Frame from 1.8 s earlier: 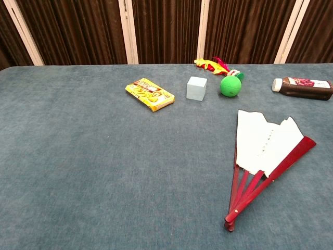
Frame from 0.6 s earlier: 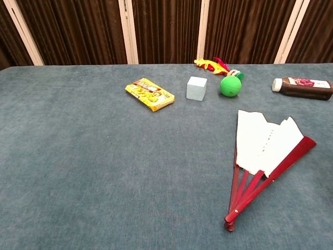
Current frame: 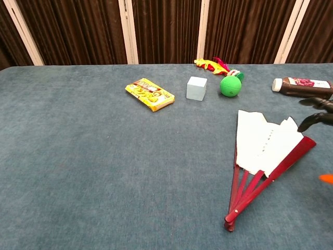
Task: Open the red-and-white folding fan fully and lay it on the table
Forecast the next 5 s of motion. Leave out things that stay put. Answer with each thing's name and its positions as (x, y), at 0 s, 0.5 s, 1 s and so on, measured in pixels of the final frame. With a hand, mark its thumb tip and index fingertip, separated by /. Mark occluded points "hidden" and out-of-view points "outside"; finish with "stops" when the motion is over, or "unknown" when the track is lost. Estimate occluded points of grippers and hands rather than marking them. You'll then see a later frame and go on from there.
red-and-white folding fan: (264, 154) (264, 154) (264, 154) (264, 154) (263, 151) (262, 148) (265, 143) (278, 132) (271, 118) (246, 67) (203, 48)
right robot hand: (320, 178)/(299, 131) (293, 180)/(277, 145) (286, 182)/(276, 156) (278, 174)/(276, 158) (280, 166)/(278, 153) (280, 161)/(279, 149) (282, 153)/(284, 142) (288, 136)/(298, 126) (281, 111)/(295, 102) (255, 49)/(271, 34) (212, 13)/(226, 4)

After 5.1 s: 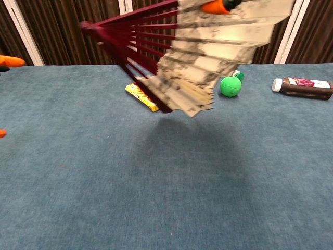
red-and-white folding fan: (194, 46) (144, 45) (114, 45) (116, 46) (122, 44) (137, 43) (148, 39) (144, 36) (151, 38) (161, 54) (176, 85)
left robot hand: (5, 133)/(23, 63) (41, 135)/(54, 76) (70, 125)/(77, 80) (86, 109)/(88, 76) (97, 107)/(94, 81) (90, 100)/(83, 77) (64, 84)/(54, 63) (46, 68)/(37, 51) (39, 62)/(31, 49) (40, 64)/(32, 52) (47, 87)/(55, 34)
right robot hand: (202, 8)/(216, 0) outside outside outside outside outside outside outside (238, 14)/(253, 0) (241, 39)/(257, 25) (249, 79)/(241, 50)

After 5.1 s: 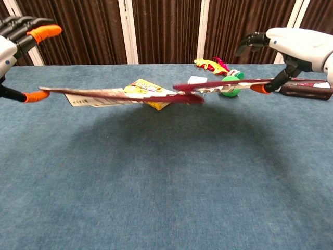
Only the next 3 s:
red-and-white folding fan: (180, 92) (213, 108) (239, 110) (237, 103) (223, 83) (219, 128) (217, 128)
left robot hand: (48, 93)/(60, 30) (24, 114)/(42, 51) (14, 119)/(34, 56) (0, 141)/(7, 80) (0, 143)/(12, 82) (0, 146)/(15, 85) outside
right robot hand: (251, 87)/(237, 55) (296, 99)/(270, 66) (324, 99)/(292, 64) (326, 70)/(278, 31) (322, 1)/(291, 0) outside (315, 12)/(312, 0)

